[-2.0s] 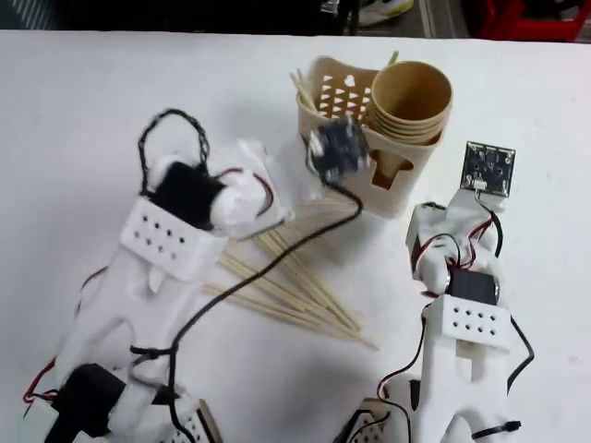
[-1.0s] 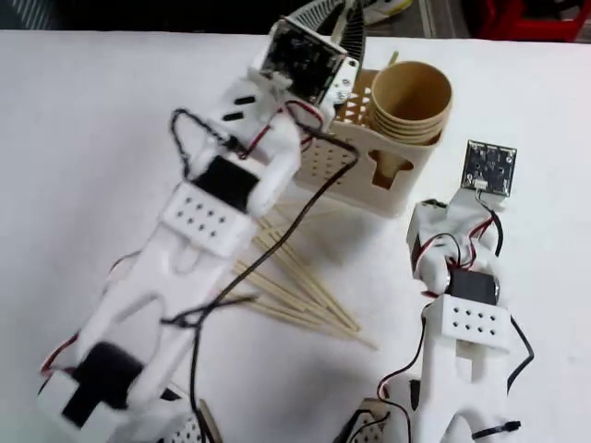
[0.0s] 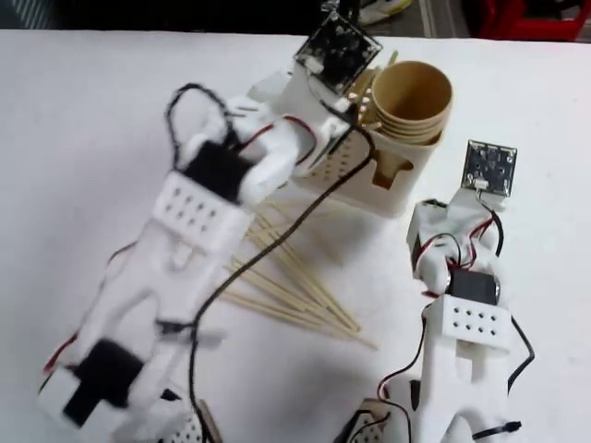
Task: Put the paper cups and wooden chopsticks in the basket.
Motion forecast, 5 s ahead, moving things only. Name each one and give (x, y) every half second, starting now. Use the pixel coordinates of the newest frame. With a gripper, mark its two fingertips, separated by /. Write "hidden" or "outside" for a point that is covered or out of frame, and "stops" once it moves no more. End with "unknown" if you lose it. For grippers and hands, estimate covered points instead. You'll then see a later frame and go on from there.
wooden chopstick: (242, 299) (242, 299) (242, 299) (237, 309) (233, 319) (246, 270) (272, 181) (298, 93) (340, 36) (367, 37) (351, 100)
wooden chopstick: (277, 312) (277, 312) (277, 312) (274, 313) (271, 315) (282, 260) (302, 168) (322, 76) (351, 21) (376, 25) (363, 105)
wooden chopstick: (262, 281) (262, 281) (262, 281) (264, 276) (266, 271) stops
wooden chopstick: (305, 305) (305, 305) (305, 305) (308, 300) (311, 294) stops
wooden chopstick: (302, 268) (302, 268) (302, 268) (306, 264) (310, 261) stops
wooden chopstick: (292, 274) (292, 274) (292, 274) (296, 270) (301, 265) stops
left gripper: (327, 78)/(358, 92) (281, 197)/(299, 227) (269, 266)/(272, 305) (272, 283)/(274, 310) (276, 301)/(276, 315) (284, 256)/(286, 265) (295, 168)/(301, 177) (306, 81)/(316, 90) (348, 12)/(363, 16) (371, 18)/(384, 26) (341, 49)/(371, 69)

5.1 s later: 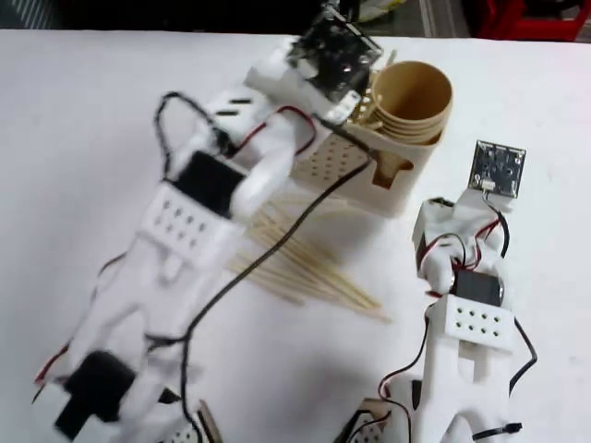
wooden chopstick: (345, 115) (336, 132) stops
wooden chopstick: (358, 125) (353, 137) stops
wooden chopstick: (231, 268) (231, 268) (231, 268) (231, 268) (231, 268) (235, 272) (240, 278) (241, 279) stops
wooden chopstick: (267, 269) (267, 269) (267, 269) (267, 269) (267, 269) (268, 272) (269, 274) (269, 275) (269, 276) (272, 283) (275, 284)
wooden chopstick: (312, 292) (312, 292) (312, 292) (312, 292) (312, 292) (312, 295) (312, 298) (316, 310) stops
left gripper: (332, 55)/(368, 78) (209, 100)/(227, 111) (131, 185)/(140, 188) (106, 222)/(113, 222) (95, 246)/(101, 246) (92, 251)/(99, 251) stops
right gripper: (445, 201)/(484, 212) (445, 201)/(484, 212) (413, 184)/(458, 185) (345, 219)/(380, 207) (269, 266)/(290, 240) (255, 276)/(270, 252) (257, 278)/(267, 258) (254, 267)/(268, 244) (256, 274)/(269, 251) (260, 279)/(269, 262) (259, 277)/(271, 257)

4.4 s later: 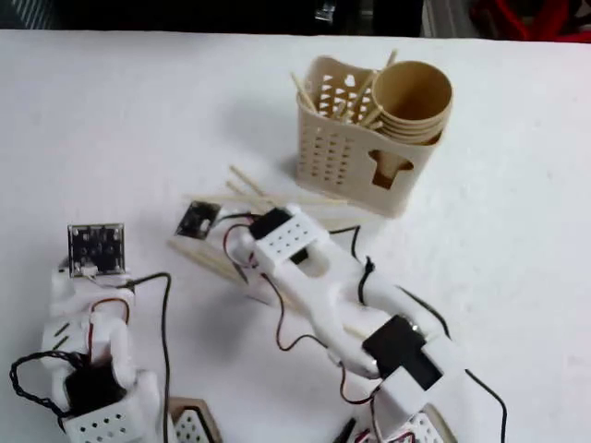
wooden chopstick: (241, 279) (243, 281) (245, 283) (247, 285) (249, 287) (246, 289) (246, 292) (248, 294) stops
wooden chopstick: (272, 282) (275, 284) (278, 285) (282, 295) (286, 311) (283, 320) (283, 323) stops
wooden chopstick: (311, 259) (311, 259) (311, 259) (311, 259) (311, 259) (311, 259) (311, 259) (311, 259) (311, 259) (306, 272) (305, 282)
wooden chopstick: (303, 263) (303, 263) (303, 263) (303, 263) (303, 263) (303, 263) (303, 263) (303, 263) (303, 263) (307, 271) (313, 279)
wooden chopstick: (262, 246) (262, 246) (262, 246) (262, 246) (262, 246) (259, 246) (258, 246) (258, 246) (258, 246) (257, 253) (257, 259)
right gripper: (260, 280)/(269, 263) (260, 278)/(270, 258) (259, 276)/(272, 252) (263, 282)/(275, 261) (272, 293)/(279, 280) (273, 301)/(279, 287) (277, 295)/(286, 277) (283, 287)/(295, 263) (289, 279)/(305, 249) (282, 266)/(291, 249) (281, 267)/(286, 259)

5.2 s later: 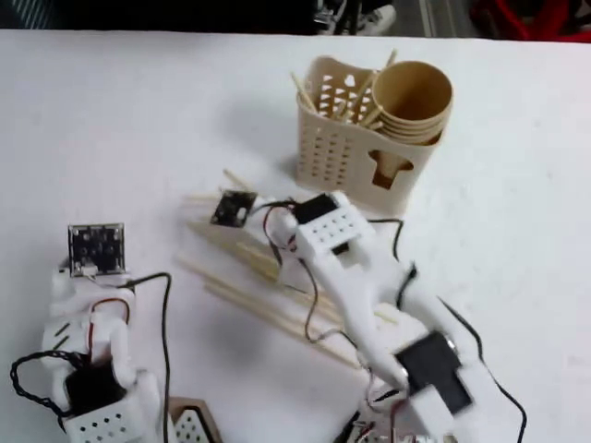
wooden chopstick: (283, 327) (283, 327) (283, 327) (283, 327) (283, 327) (283, 327) (283, 327) (283, 327) (283, 327) (283, 324) (278, 305)
wooden chopstick: (316, 281) (324, 184) (331, 86) (339, 25) (338, 56) (328, 103) (327, 120) stops
left gripper: (92, 251)/(99, 251) (92, 251)/(99, 251) (92, 251)/(99, 251) (92, 251)/(99, 251) (94, 251)/(100, 251) (108, 244)/(119, 247) (157, 241)/(174, 256) (218, 262)/(228, 297) (259, 283)/(259, 332) (275, 290)/(273, 329) (277, 298)/(276, 308)
right gripper: (282, 268)/(285, 261) (299, 169)/(305, 164) (317, 70)/(325, 67) (332, 9)/(341, 8) (347, 55)/(371, 52) (381, 143)/(424, 139) (422, 200)/(464, 203) (441, 196)/(480, 205) (445, 197)/(484, 207) stops

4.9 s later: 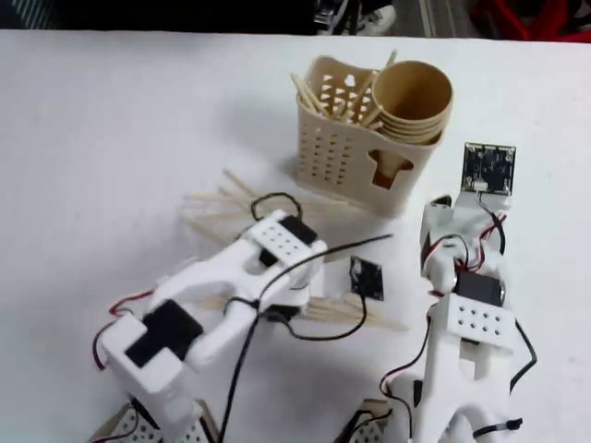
wooden chopstick: (251, 305) (232, 277) (213, 248) (247, 168) (308, 63) (330, 59) (328, 108) (324, 118) (320, 126) stops
wooden chopstick: (283, 312) (262, 278) (241, 245) (274, 151) (326, 41) (343, 46) (343, 106) (341, 120) (340, 131) stops
left gripper: (282, 305)/(281, 315) (258, 274)/(258, 283) (234, 243)/(236, 251) (260, 157)/(265, 163) (318, 43)/(327, 45) (337, 23)/(359, 30) (312, 66)/(347, 82) (217, 129)/(237, 136) (132, 191)/(139, 191) (113, 240)/(121, 240) (115, 249)/(123, 249)
right gripper: (445, 197)/(484, 207) (447, 198)/(485, 208) (448, 198)/(487, 208) (449, 198)/(488, 209) (449, 198)/(488, 209) (449, 198)/(488, 209) (448, 199)/(487, 209) (443, 201)/(482, 210) (437, 203)/(477, 209) (394, 208)/(436, 203) (289, 240)/(323, 214)

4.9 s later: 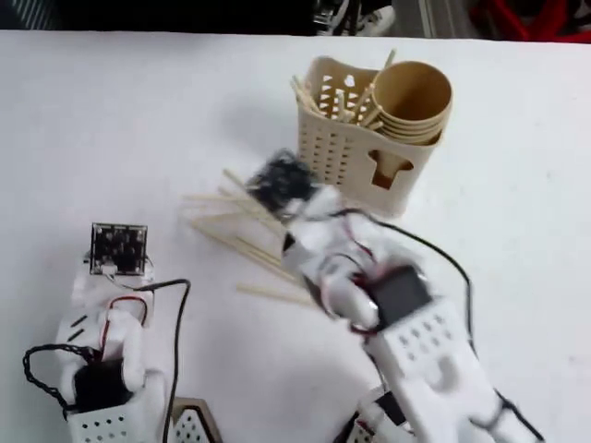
wooden chopstick: (319, 306) (321, 306) (323, 305) (322, 310) (320, 317) (318, 323) (318, 324) (318, 324) (318, 324) (312, 321) (303, 315)
wooden chopstick: (306, 274) (306, 271) (307, 268) (306, 271) (305, 276) (305, 280) (305, 281) (305, 281) (305, 281) (306, 285) (308, 291)
wooden chopstick: (257, 261) (256, 258) (256, 254) (257, 260) (258, 267) (259, 269) (259, 269) (259, 269) (259, 269) (258, 270) (257, 273)
right gripper: (292, 238)/(327, 212) (278, 250)/(305, 222) (265, 262)/(283, 232) (263, 266)/(277, 242) (264, 269)/(274, 250) (252, 273)/(265, 251) (252, 263)/(267, 238) (261, 246)/(276, 221) (259, 258)/(274, 232) (259, 268)/(271, 246) (261, 271)/(270, 255)

